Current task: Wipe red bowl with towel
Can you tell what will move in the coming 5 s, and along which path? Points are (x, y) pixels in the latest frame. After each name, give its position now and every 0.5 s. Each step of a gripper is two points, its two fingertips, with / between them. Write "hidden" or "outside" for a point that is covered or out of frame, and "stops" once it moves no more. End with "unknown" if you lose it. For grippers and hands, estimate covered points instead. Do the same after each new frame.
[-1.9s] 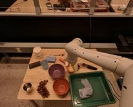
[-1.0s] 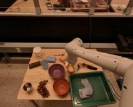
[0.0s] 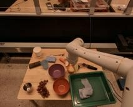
light grey towel: (86, 89) (86, 89) (86, 89) (86, 89) (86, 89) (86, 89) (86, 89) (83, 89) (80, 91) (79, 91) (74, 88)
robot's right gripper: (74, 70)/(64, 61) (83, 73)/(71, 63) (90, 79)/(78, 67) (90, 79)/(78, 67) (90, 87)/(78, 74) (92, 92)/(80, 79) (91, 96)/(80, 83) (85, 93)/(79, 87) (80, 95)/(80, 94) (81, 90)/(80, 90) (76, 86)/(75, 85)

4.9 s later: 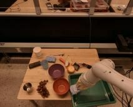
light grey towel: (77, 88) (65, 87) (61, 89) (58, 90) (57, 89) (56, 87) (58, 87) (59, 86) (57, 83) (58, 84) (60, 86)
robot's right gripper: (78, 87)/(77, 86) (66, 86)/(66, 85) (58, 89)/(57, 88) (58, 89)/(57, 88) (57, 88)/(57, 88) (57, 85)/(56, 85) (60, 87)/(59, 86) (64, 86)/(64, 86) (62, 80)/(61, 80) (51, 80)/(50, 80) (53, 84)/(52, 83)

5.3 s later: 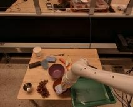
light grey towel: (61, 88) (62, 86) (57, 84) (59, 86) (62, 87) (62, 83) (56, 84) (59, 87) (62, 88) (59, 85) (57, 88)
robot's right gripper: (62, 87)/(61, 86) (65, 84)/(65, 84) (58, 81)/(57, 80) (57, 85)/(56, 84) (64, 85)/(63, 85) (63, 81)/(62, 80) (55, 81)/(54, 80) (58, 87)/(57, 87) (63, 86)/(62, 86) (59, 81)/(58, 81) (57, 87)/(56, 87)

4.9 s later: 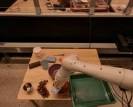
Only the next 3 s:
light grey towel: (56, 89) (58, 88) (60, 87) (56, 87) (54, 88) (59, 89) (62, 88)
robot's right gripper: (56, 86)/(55, 86) (65, 88)/(64, 88) (62, 84)/(61, 84) (50, 84)/(49, 84) (49, 87)/(48, 86) (61, 88)/(60, 87) (63, 86)/(62, 85)

